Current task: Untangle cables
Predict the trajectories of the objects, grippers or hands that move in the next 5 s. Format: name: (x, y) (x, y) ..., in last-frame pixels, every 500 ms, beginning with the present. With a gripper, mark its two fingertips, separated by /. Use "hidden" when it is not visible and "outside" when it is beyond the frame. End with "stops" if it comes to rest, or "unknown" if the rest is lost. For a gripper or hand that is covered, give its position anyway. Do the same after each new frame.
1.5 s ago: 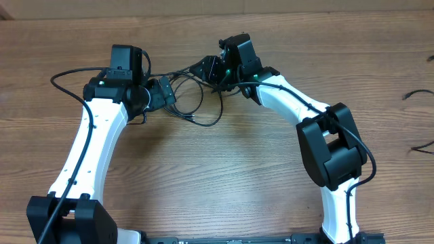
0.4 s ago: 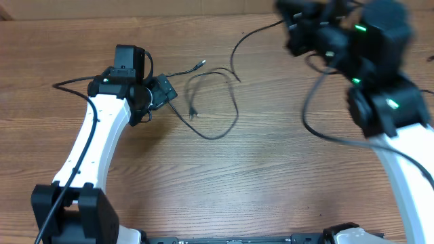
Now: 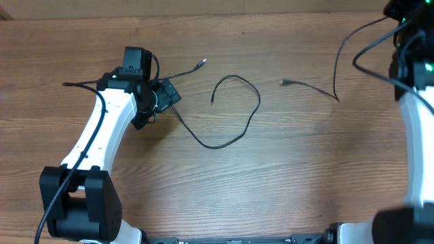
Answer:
thin black USB cable: (342, 58) (336, 69) (329, 81) (326, 88) (330, 85) (336, 80) (341, 77) stops
robot's left gripper: (149, 118)/(175, 99) (149, 118)/(175, 98) (147, 118)/(173, 98) (147, 118)/(173, 98) (147, 118)/(173, 98) (147, 118)/(173, 98) (147, 118)/(173, 98) (147, 116)/(173, 96) (115, 126)/(147, 104) (90, 159)/(119, 127) (93, 160)/(121, 128)
robot's right gripper: outside (351, 56)/(355, 56) (317, 74)/(339, 82) (323, 88)/(323, 88) (327, 86)/(327, 86) (373, 63)/(376, 64) (314, 24)/(342, 34) (270, 44)/(299, 50) (258, 55)/(285, 62) (202, 103)/(224, 92) (165, 117)/(182, 97)

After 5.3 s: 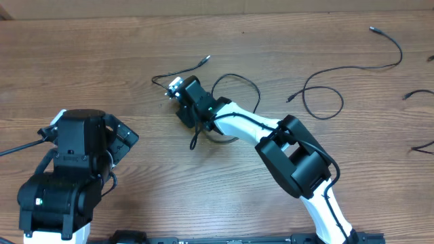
thicker black USB cable: (209, 101) (295, 82) (364, 87) (388, 115) (387, 130) (376, 144) (370, 146) stops
robot's left gripper: (94, 159)/(123, 127) (98, 156)/(126, 125) (104, 153)/(132, 123) (114, 150)/(144, 126) (118, 149)/(149, 126) (119, 141)/(150, 119) (106, 138)/(141, 117) (69, 182)/(108, 158) (65, 188)/(105, 163) stops
robot's right gripper: (188, 106)/(188, 105) (289, 55)/(289, 55) (417, 56)/(417, 56) (397, 74)/(397, 74) (407, 114)/(407, 114) (383, 114)/(411, 138) outside outside (378, 54)/outside (381, 161)/outside outside

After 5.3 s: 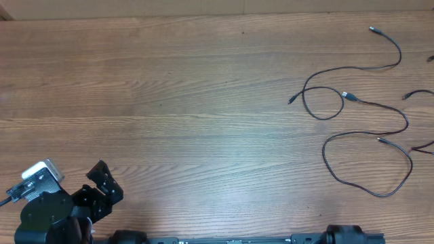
robot's right gripper: outside outside (360, 216)/(428, 182) (344, 195)/(402, 164) (345, 192)/(403, 163) (354, 179)/(411, 158) (363, 164)/(418, 154) (342, 141)/(388, 135) (339, 130)/(382, 128) (345, 126)/(387, 129) (339, 126)/(377, 131)

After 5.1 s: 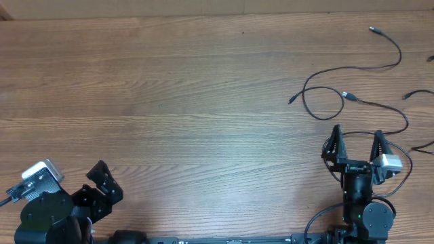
robot's left gripper: (65, 188)/(105, 163) (65, 188)/(105, 163) (65, 188)/(105, 163) (65, 188)/(105, 163) (70, 186)/(111, 163) (73, 199)/(112, 176) (73, 217)/(106, 193) (84, 209)/(115, 185) (86, 207)/(117, 185) (89, 205)/(118, 183) (100, 177)/(109, 152)
robot's right gripper: (338, 127)/(376, 131) (330, 132)/(366, 137) stops

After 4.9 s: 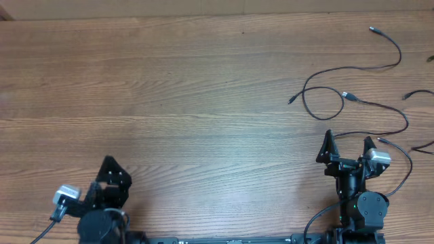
robot's left gripper: (97, 181)/(110, 156) (98, 175)/(105, 150) (99, 154)/(118, 136) (114, 145)/(148, 140) (114, 144)/(150, 142) stops

